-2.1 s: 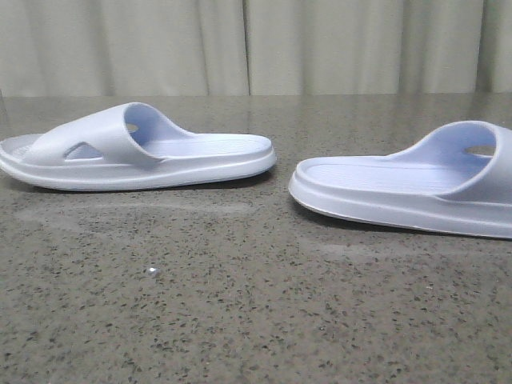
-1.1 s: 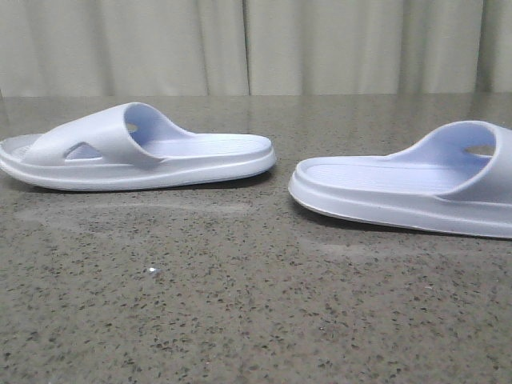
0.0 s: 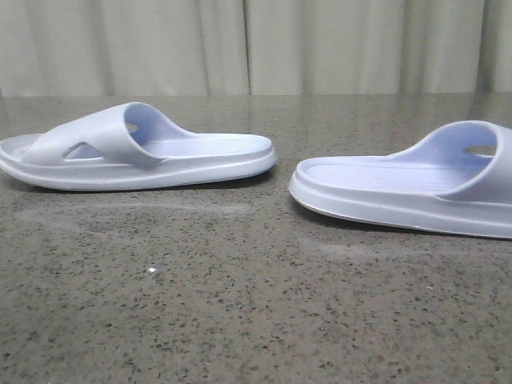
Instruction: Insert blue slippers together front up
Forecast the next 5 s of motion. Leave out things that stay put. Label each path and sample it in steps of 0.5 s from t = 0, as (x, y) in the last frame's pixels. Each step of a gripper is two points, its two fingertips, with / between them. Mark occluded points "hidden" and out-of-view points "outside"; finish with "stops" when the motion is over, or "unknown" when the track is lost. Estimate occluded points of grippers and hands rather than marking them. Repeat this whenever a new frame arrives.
pale blue slipper: (136, 152) (136, 152) (136, 152) (136, 152) (136, 152) (136, 152) (136, 152) (125, 145) (104, 132) (83, 119) (106, 92)
pale blue slipper: (450, 186) (450, 186) (450, 186) (450, 186) (443, 184) (438, 184) (436, 183) (427, 161) (411, 121) (395, 81) (351, 60)

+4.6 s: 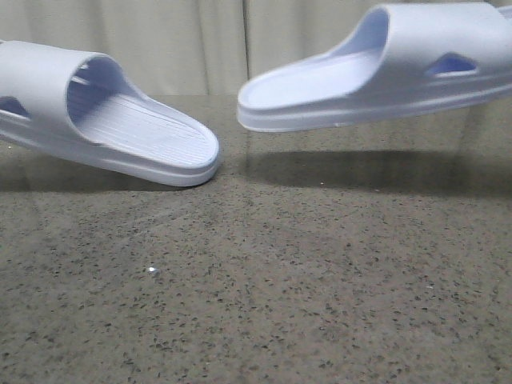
pale blue slipper: (78, 116) (112, 87) (145, 80) (141, 102) (134, 110) (150, 128) (168, 145) (173, 150) stops
pale blue slipper: (392, 73) (341, 56) (298, 59) (249, 81) (241, 103) (258, 115) (271, 115) stops
left gripper: outside outside (34, 41)/(16, 60) (49, 51)/(30, 69) (41, 54)/(22, 73) (54, 87)/(34, 103) (73, 83)/(47, 109) outside outside outside outside
right gripper: outside outside (418, 49)/(435, 66) (347, 69)/(362, 83) (388, 48)/(399, 70) (443, 29)/(452, 56) (461, 26)/(469, 48) outside outside outside outside

